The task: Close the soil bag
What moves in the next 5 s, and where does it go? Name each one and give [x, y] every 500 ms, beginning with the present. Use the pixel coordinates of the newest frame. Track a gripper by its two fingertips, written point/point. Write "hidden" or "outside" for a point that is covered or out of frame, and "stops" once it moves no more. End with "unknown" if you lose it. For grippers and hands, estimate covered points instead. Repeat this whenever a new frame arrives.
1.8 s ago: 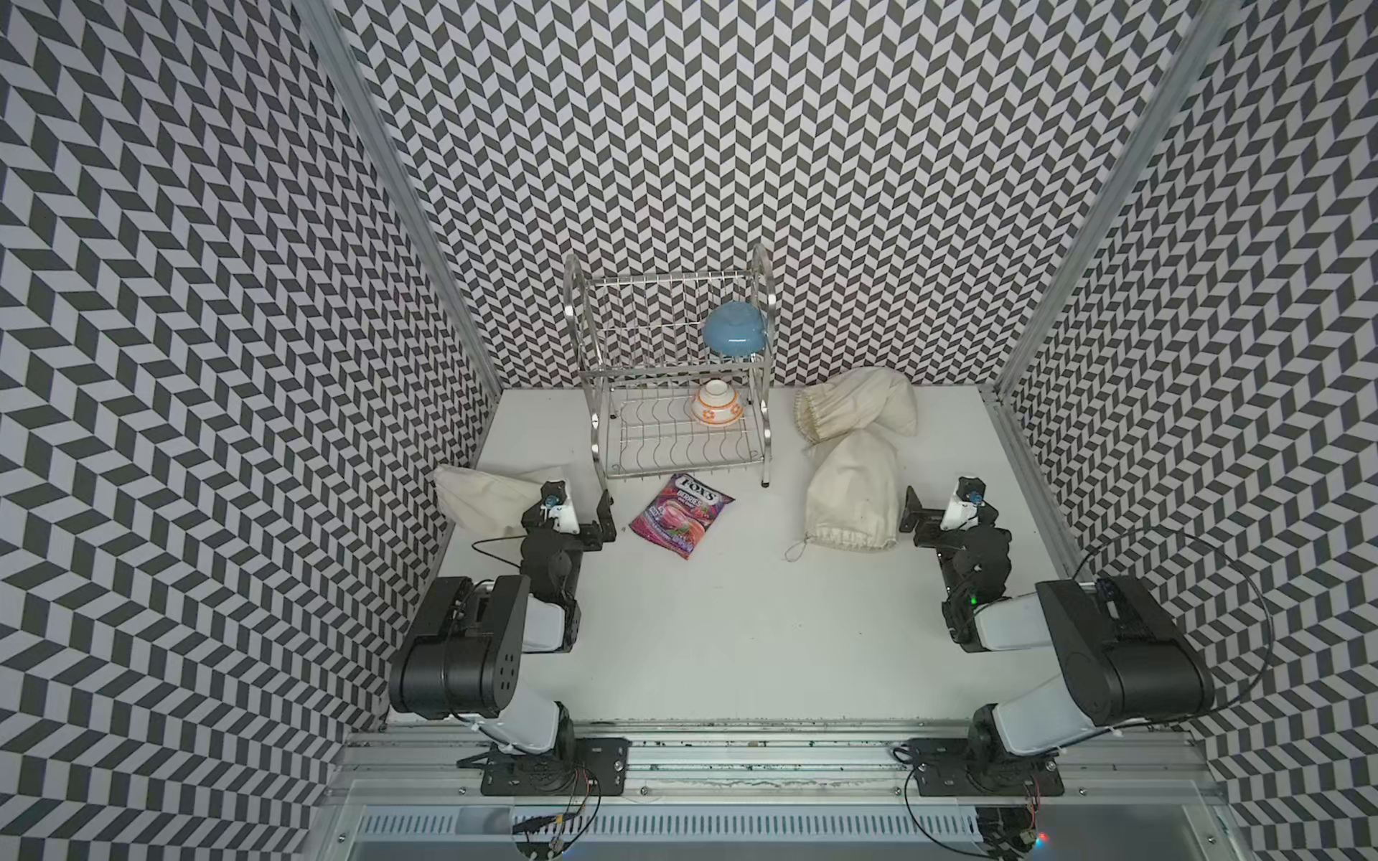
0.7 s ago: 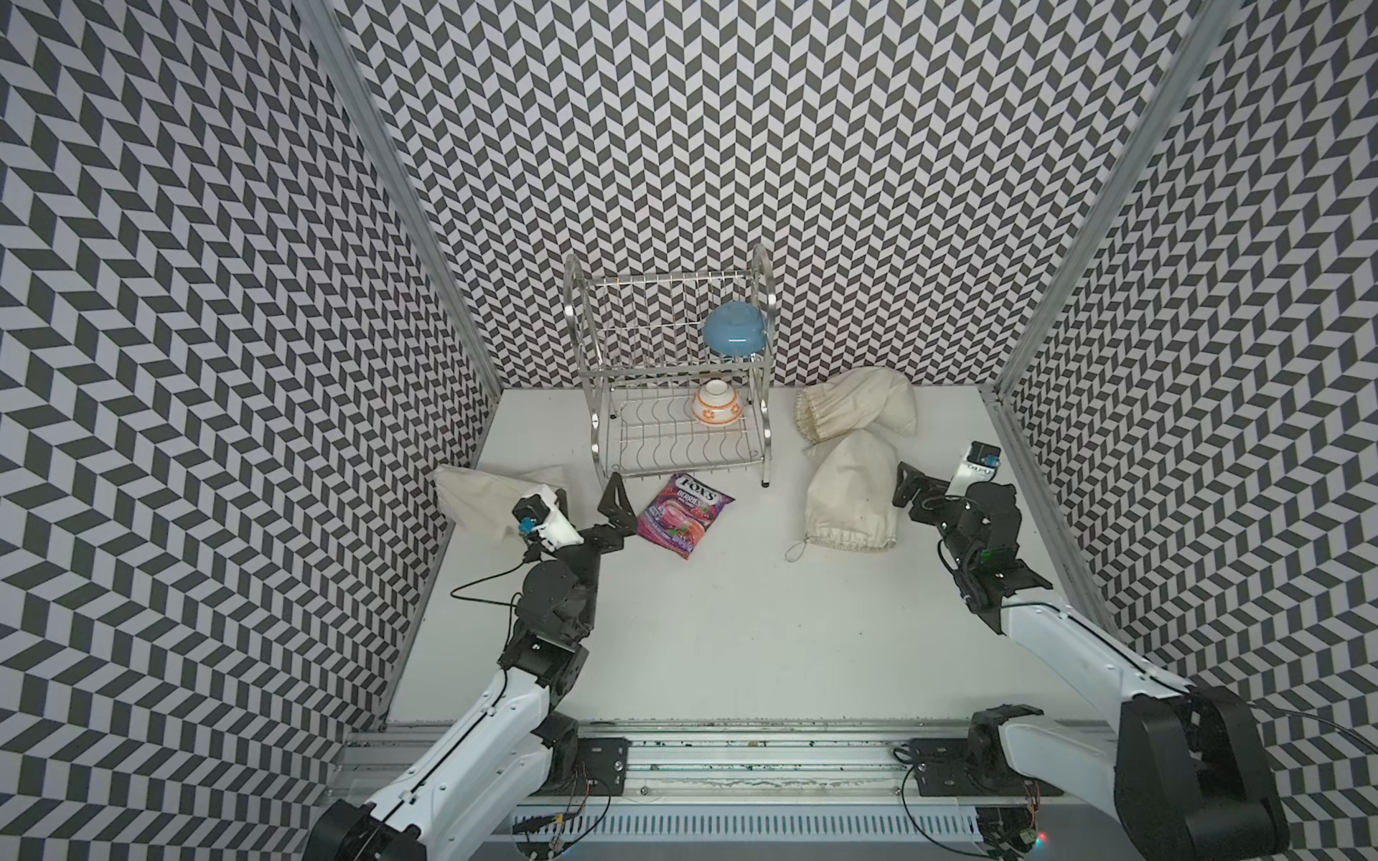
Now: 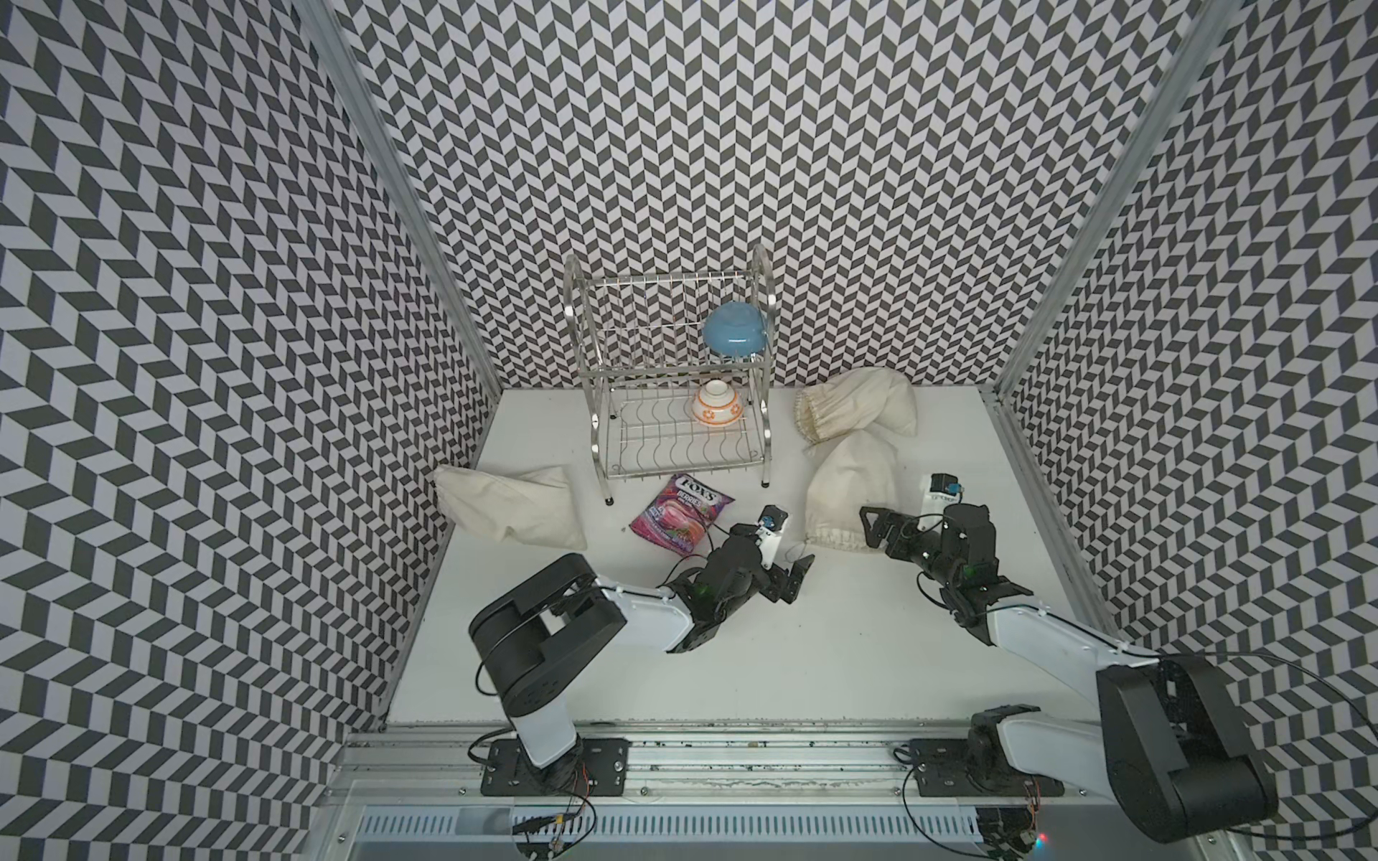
cream cloth drawstring bag: [853, 491] [853, 491] [844, 482] [837, 476] [833, 478] [827, 479] [821, 480] [818, 482] [816, 484] [837, 471] [857, 458]
robot's left gripper: [767, 530]/[810, 558] [784, 540]/[809, 560] [799, 524]/[800, 525] [816, 441]/[817, 442] [823, 448]/[824, 448] [770, 427]/[772, 428] [753, 397]/[754, 398] [761, 389]/[762, 390] [725, 394]/[726, 394] [714, 400]/[716, 400] [670, 407]/[671, 407]
robot's right gripper: [860, 510]/[900, 519] [856, 508]/[896, 517] [860, 500]/[903, 506] [870, 464]/[916, 453] [818, 463]/[849, 440] [874, 426]/[885, 423] [816, 454]/[856, 427] [755, 445]/[793, 409] [829, 411]/[841, 407] [837, 416]/[849, 412] [876, 429]/[883, 428]

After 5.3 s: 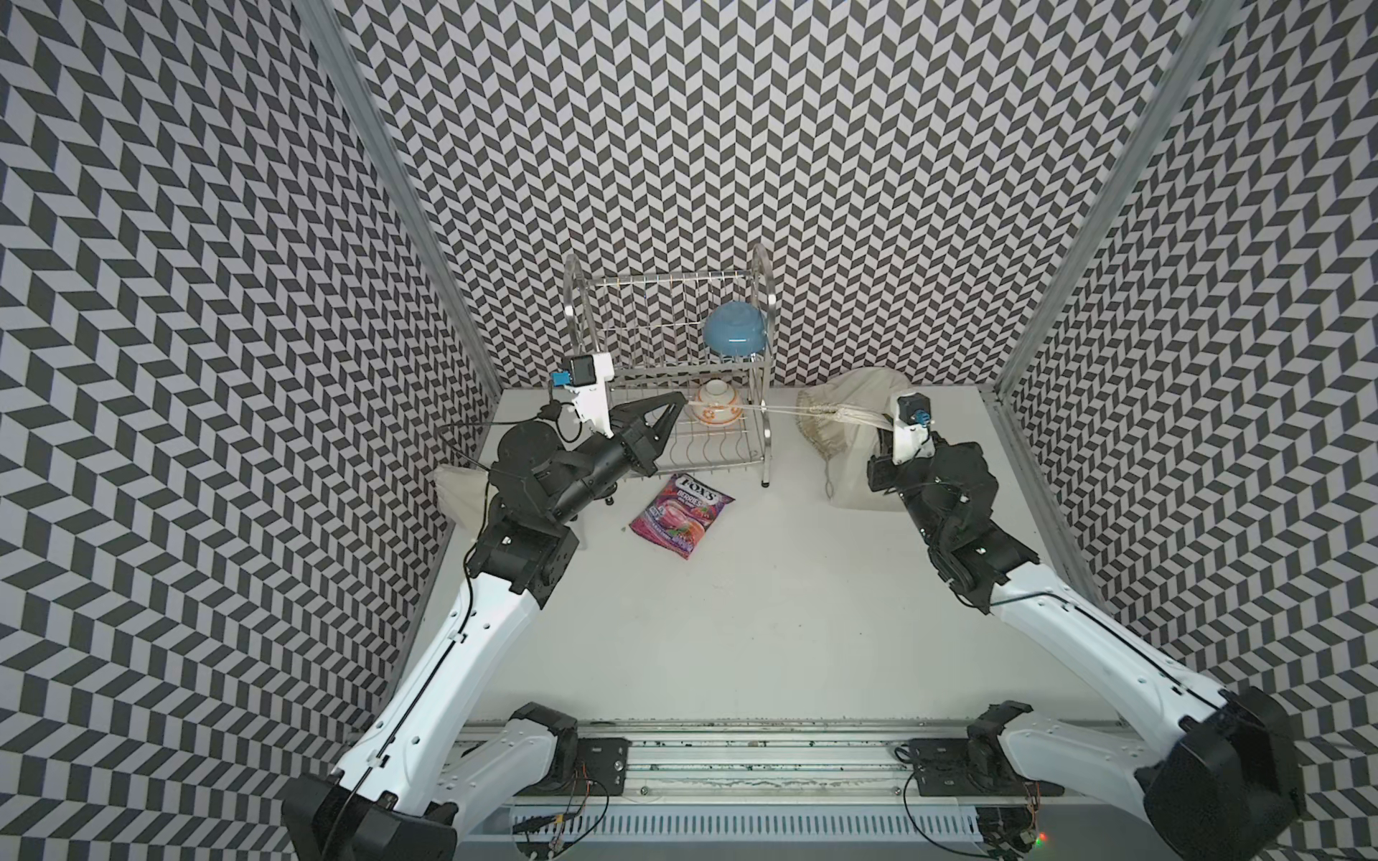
cream cloth drawstring bag: [868, 461] [820, 497] [820, 519] [820, 515] [820, 512] [830, 516] [881, 541] [898, 577] stops
robot's left gripper: [677, 395]/[678, 395] [722, 395]/[723, 395] [745, 369]/[746, 370] [740, 363]/[741, 363] [715, 384]/[717, 385] [722, 409]/[723, 409] [727, 429]/[747, 435] [677, 439]/[724, 442] [658, 434]/[708, 436] stops
robot's right gripper: [880, 419]/[884, 419] [819, 473]/[856, 456] [765, 458]/[806, 424] [769, 427]/[774, 424] [809, 417]/[814, 414] [839, 423]/[844, 422] [969, 469]/[974, 470] [882, 482]/[931, 484] [844, 406]/[898, 405] [806, 413]/[849, 417] [802, 424]/[829, 426]

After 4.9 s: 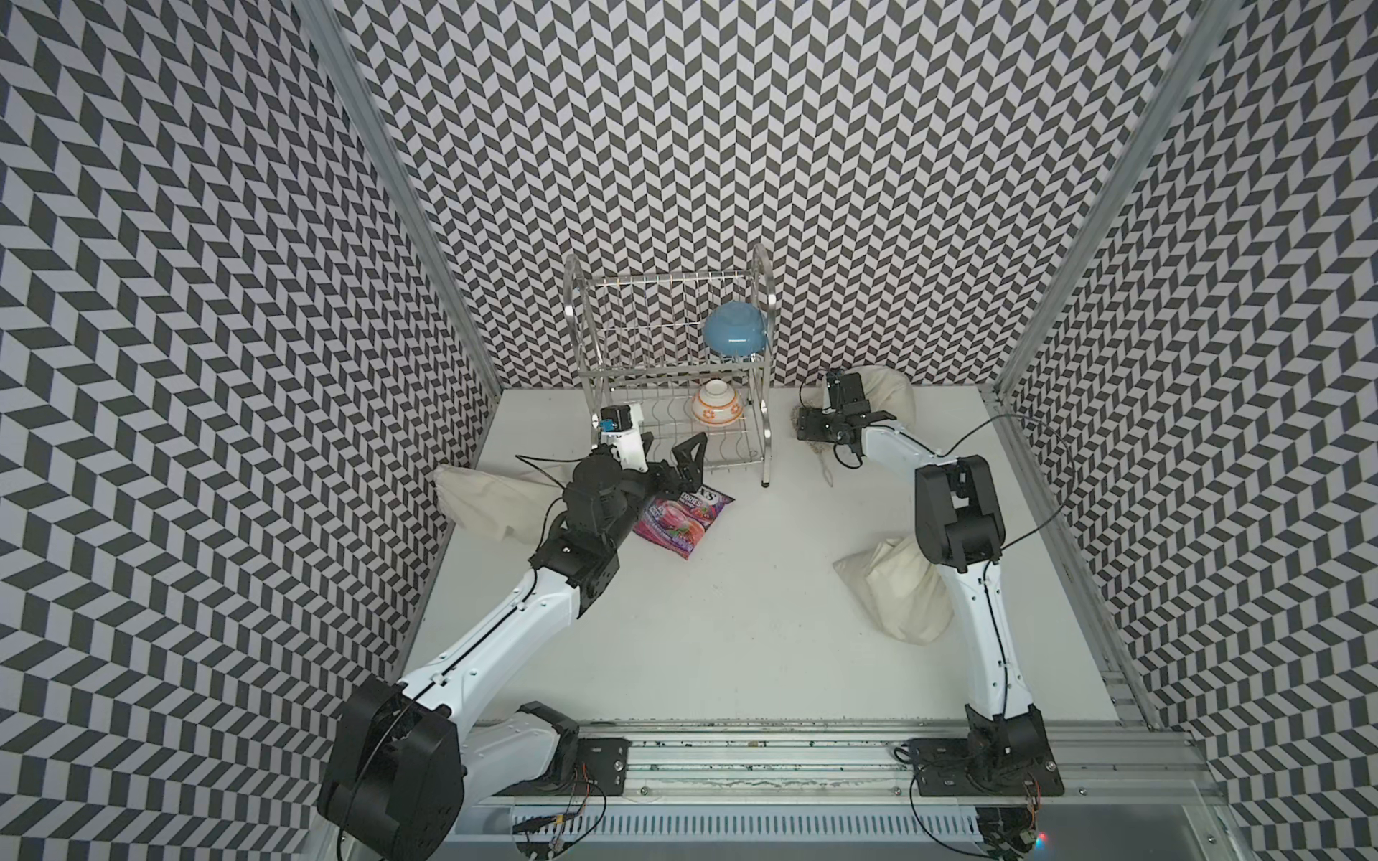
cream cloth drawstring bag: [857, 405] [866, 424] [838, 451] [820, 463] [820, 464] [816, 465] [805, 467] [794, 486] [791, 505] [781, 512] [769, 518]
robot's left gripper: [654, 437]/[704, 438] [662, 437]/[710, 441] [704, 456]/[748, 466] [757, 499]/[786, 509] [771, 503]/[776, 505] [776, 469]/[778, 470] [794, 442]/[795, 442] [789, 440]/[790, 441] [723, 400]/[724, 400] [748, 396]/[749, 397] [750, 396]/[751, 396]
robot's right gripper: [798, 422]/[832, 425] [836, 458]/[838, 459] [818, 451]/[819, 451] [784, 459]/[785, 458] [785, 458]/[786, 458] [808, 451]/[833, 443] [795, 477]/[829, 443] [780, 445]/[791, 436] [785, 469]/[800, 460] [752, 489]/[780, 457] [731, 449]/[747, 432]

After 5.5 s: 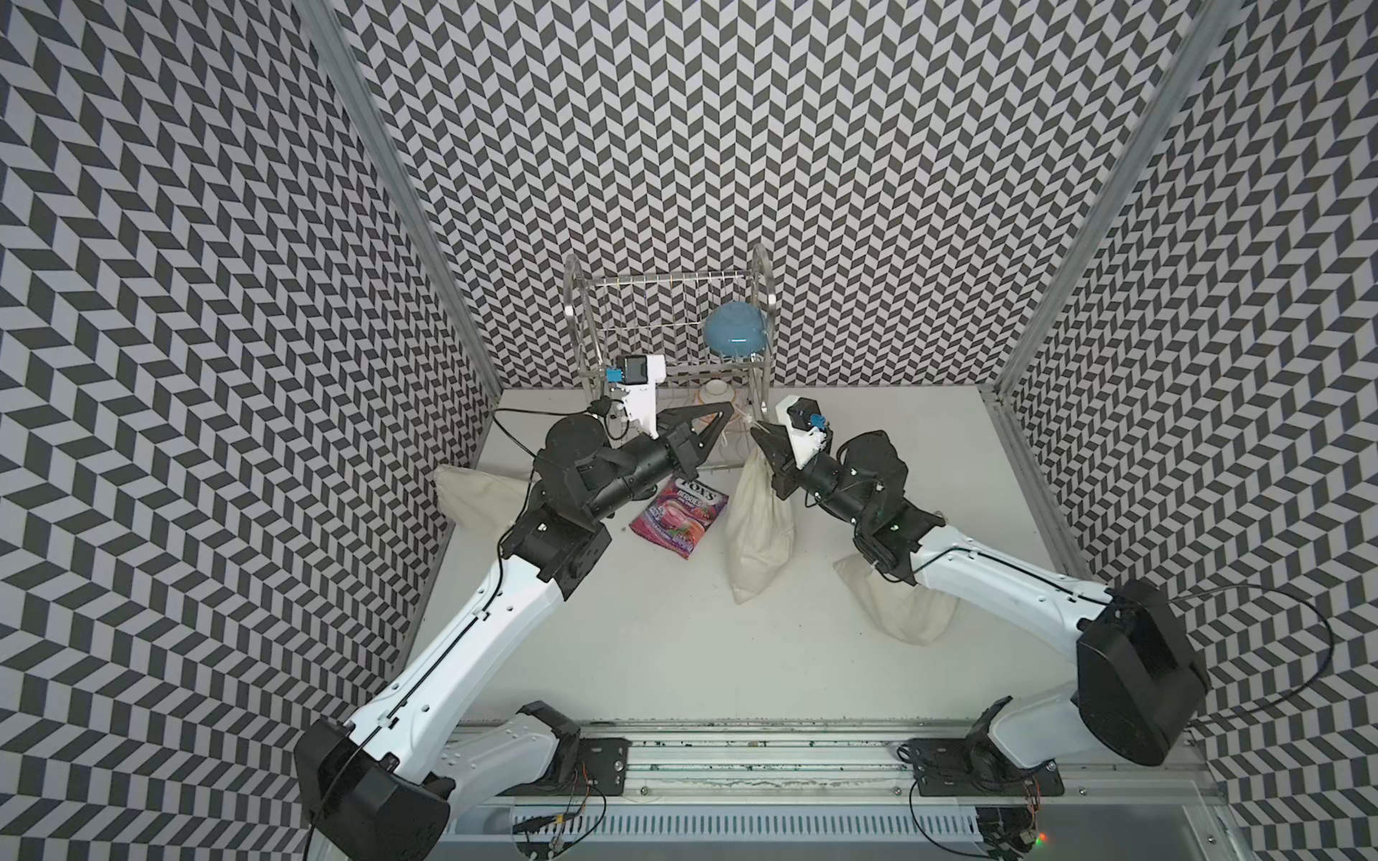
cream cloth drawstring bag: [758, 523] [786, 501] [795, 501] [799, 505] [801, 503] [802, 501] [803, 499] [803, 495] [809, 496] [824, 504] [848, 509]
robot's left gripper: [727, 404]/[728, 405] [726, 395]/[727, 395] [712, 396]/[713, 396] [698, 430]/[699, 430] [678, 405]/[679, 405] [704, 404]/[705, 405] [715, 402]/[716, 402] [719, 400]/[719, 400] [696, 421]/[697, 421] [694, 410]/[695, 410] [618, 352]/[618, 352]
robot's right gripper: [754, 431]/[759, 427] [799, 415]/[806, 411] [815, 417]/[826, 413] [807, 443]/[820, 439] [839, 439]/[846, 437] [821, 476]/[854, 463] [750, 488]/[790, 454] [754, 444]/[767, 438] [799, 443]/[805, 442] [817, 425]/[824, 423] [925, 426]/[930, 427]

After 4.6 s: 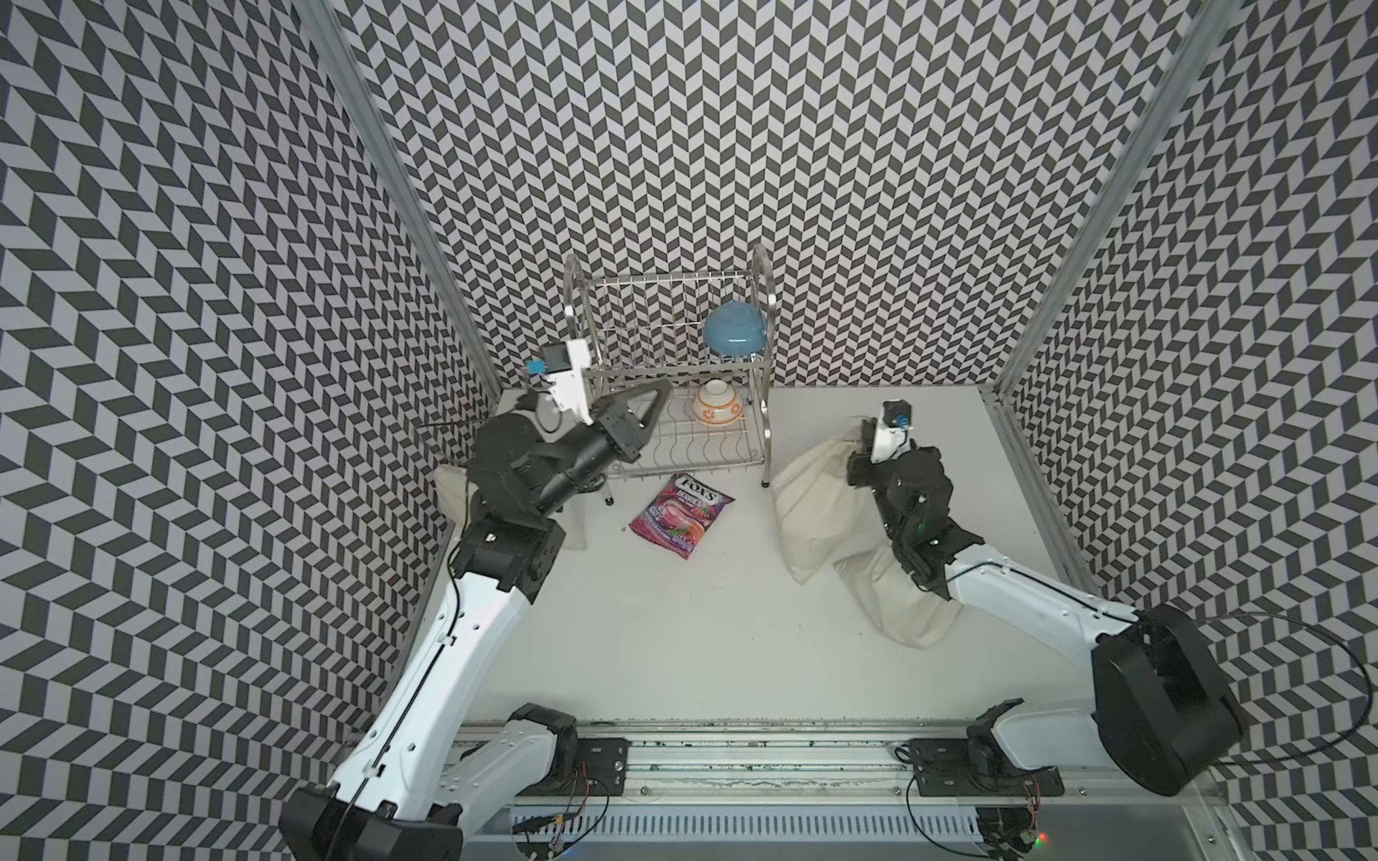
cream cloth drawstring bag: [827, 506] [853, 510] stops
cream cloth drawstring bag: [510, 504] [510, 504] [510, 504] [519, 504] [524, 518] [576, 538] [702, 531] [735, 523] [736, 526] [733, 536] [731, 538]
robot's left gripper: [669, 386]/[670, 386] [641, 376]/[642, 376] [584, 476]/[617, 453] [474, 505]/[511, 462] [494, 508]/[507, 494] [530, 475]/[532, 473] [736, 484]/[738, 485] [759, 503]/[761, 506] [759, 520]/[760, 523] [761, 535]/[762, 538] [750, 518]/[751, 522]
robot's right gripper: [864, 421]/[870, 421] [912, 436]/[918, 436] [883, 437]/[940, 441] [896, 441]/[956, 446] [897, 440]/[957, 445] [889, 442]/[948, 444] [862, 454]/[913, 446] [822, 502]/[854, 482] [790, 509]/[812, 481] [782, 511]/[790, 491] [801, 484]/[802, 483]

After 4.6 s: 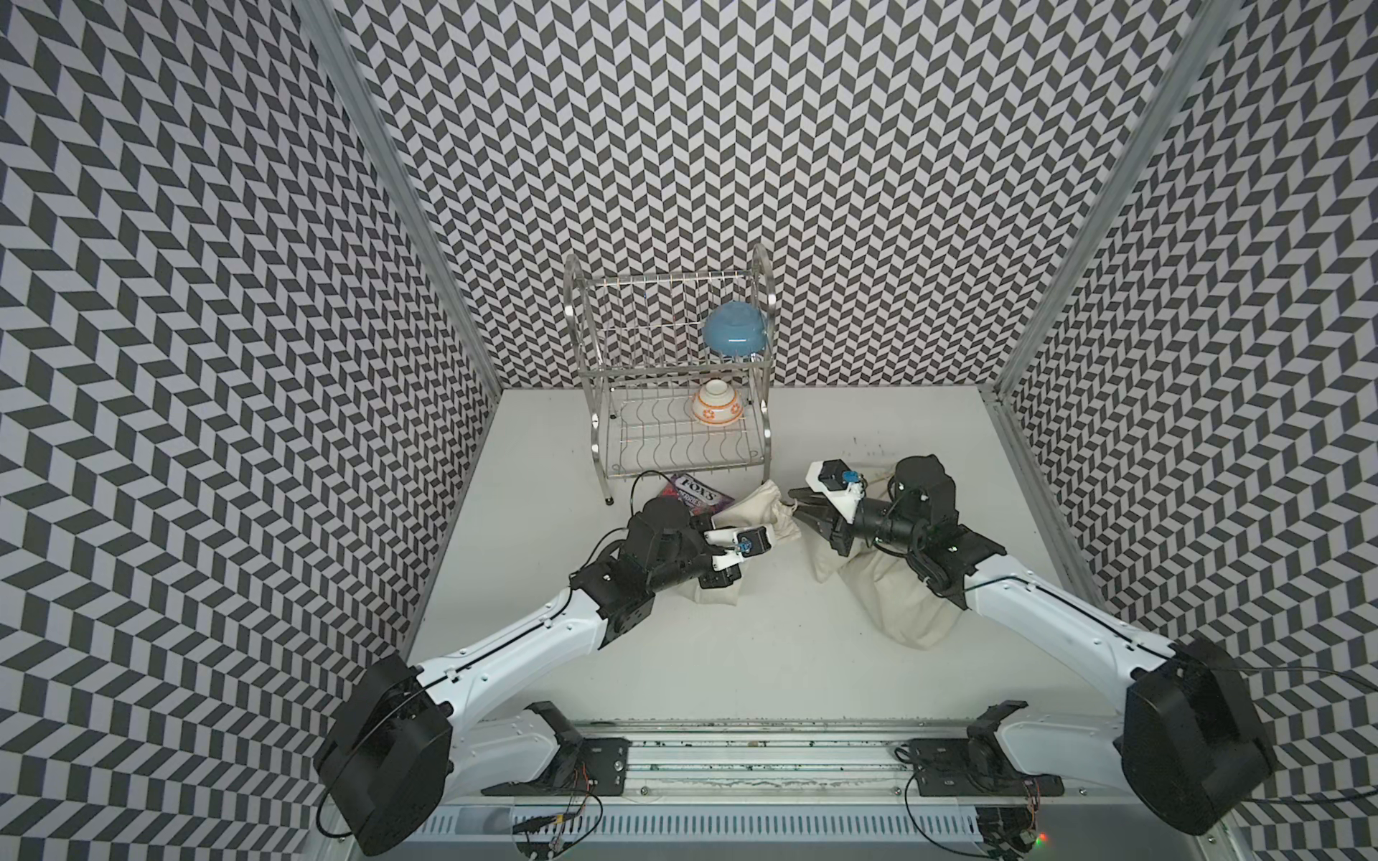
cream cloth drawstring bag: [732, 538] [730, 538] [729, 538] [733, 537] [745, 533] [754, 532] [763, 521] stops
robot's left gripper: [759, 533]/[760, 537] [745, 506]/[751, 516] [722, 474]/[756, 516] [761, 460]/[775, 481] [766, 476]/[770, 480] [764, 482]/[768, 485] [738, 478]/[770, 500] [794, 412]/[821, 443] [810, 407]/[818, 415] [804, 395]/[805, 395] [800, 390]/[801, 390]
robot's right gripper: [784, 509]/[788, 496] [809, 475]/[809, 474] [774, 455]/[775, 454] [768, 456]/[769, 455] [793, 444]/[794, 443] [843, 427]/[845, 426] [821, 405]/[822, 404] [799, 401]/[801, 400] [801, 399]/[802, 398] [826, 436]/[855, 420] [775, 465]/[807, 441]

